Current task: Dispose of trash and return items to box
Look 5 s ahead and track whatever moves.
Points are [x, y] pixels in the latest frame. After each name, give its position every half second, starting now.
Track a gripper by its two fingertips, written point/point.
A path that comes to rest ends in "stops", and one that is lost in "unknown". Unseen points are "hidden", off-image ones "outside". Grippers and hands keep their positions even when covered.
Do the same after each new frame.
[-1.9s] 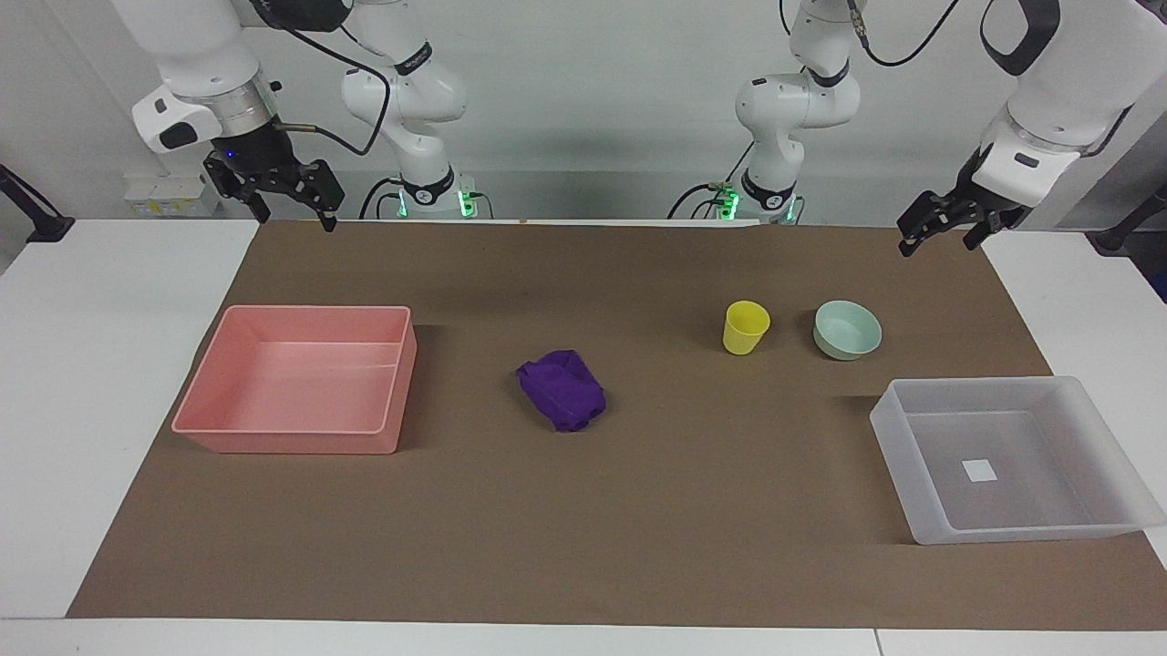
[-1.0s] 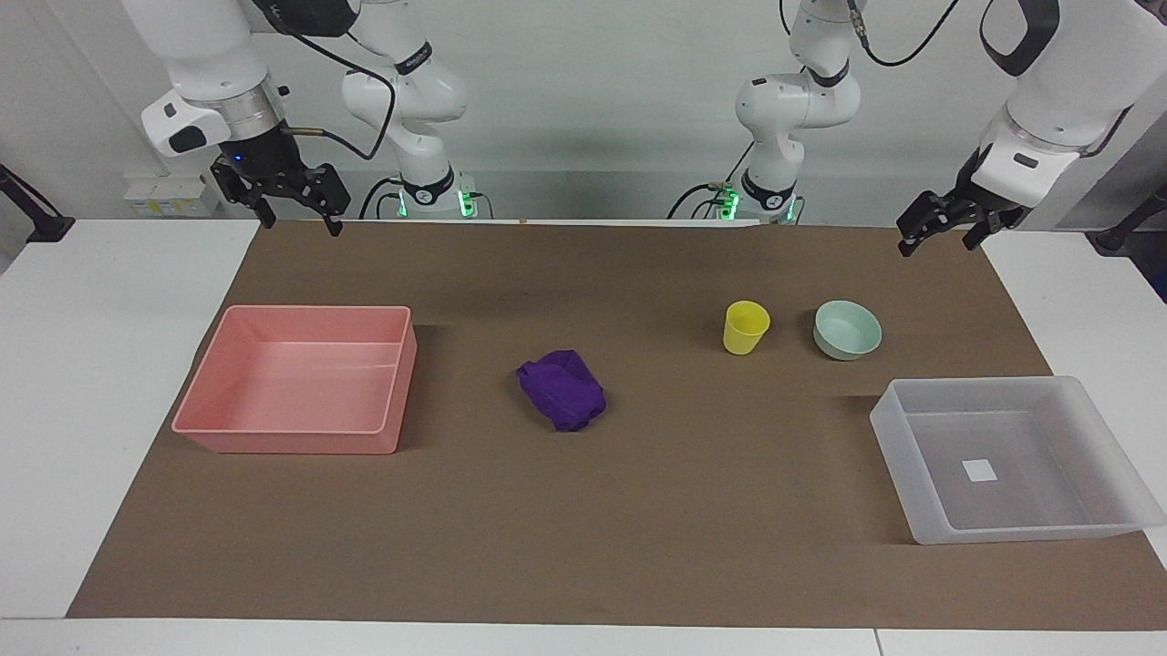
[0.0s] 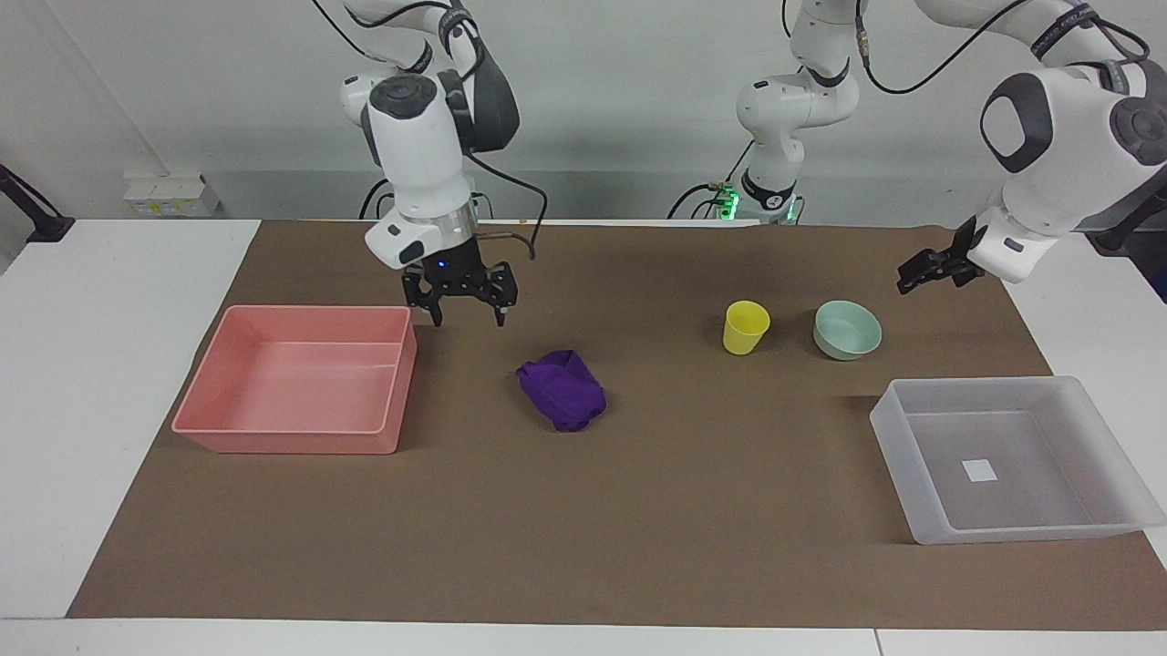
purple cloth: [562, 390] [562, 390] [564, 396] [566, 398] [531, 375] [410, 334] [333, 336] [316, 365] [330, 384] stops
pale green bowl: [846, 330] [846, 330] [846, 329] [847, 323] [859, 303] [923, 292] [979, 351] [997, 428] [972, 453] stops
robot's left gripper: [905, 290]/[956, 282] [880, 300]/[923, 300] [848, 310]/[888, 310] [852, 314]/[867, 314] [875, 306]/[876, 306] [938, 282]/[939, 282] [1027, 350]/[1029, 350] [1017, 426]/[1018, 426] [994, 440]/[1011, 437] [995, 365]/[1046, 356] [850, 301]/[898, 298]
robot's right gripper: [444, 326]/[502, 325] [533, 380]/[585, 376] [550, 405]/[599, 400] [569, 405]/[578, 405] [534, 353]/[539, 353] [395, 285]/[400, 285] [291, 312]/[296, 313] [302, 361]/[307, 361] [299, 375]/[327, 378] [317, 369]/[369, 373] [316, 301]/[373, 307]

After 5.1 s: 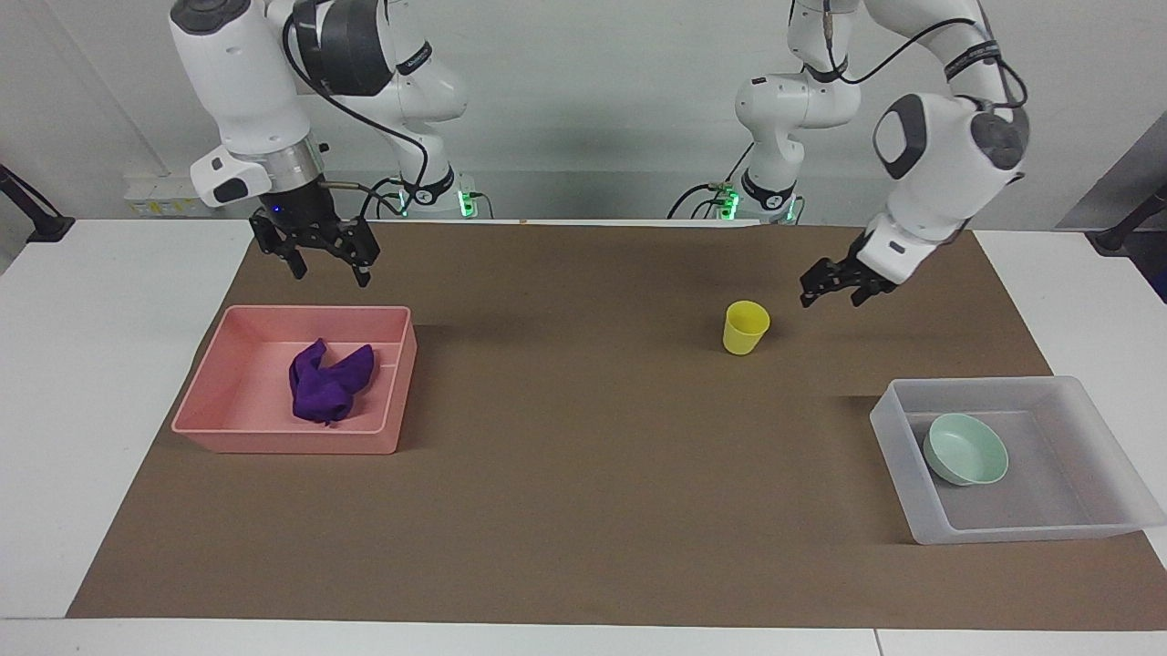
yellow cup: [746, 326] [746, 326] [755, 323] [851, 306] [963, 339] [985, 423] [968, 432] stops
robot's left gripper: [810, 304]/[856, 303] [757, 325]/[788, 325] [769, 325]/[772, 325] [849, 295]/[851, 295] [1014, 322]/[1015, 322] [1000, 414]/[1001, 413] [987, 419]/[992, 415] [999, 410]/[1034, 392] [961, 309]/[1012, 297] [891, 279]/[950, 272] [872, 251]/[931, 246]
robot's right gripper: [305, 278]/[364, 284] [268, 216]/[328, 224] [259, 209]/[321, 215] [258, 208]/[320, 214] [260, 208]/[322, 214] [258, 198]/[320, 204] [265, 204]/[326, 210] stops

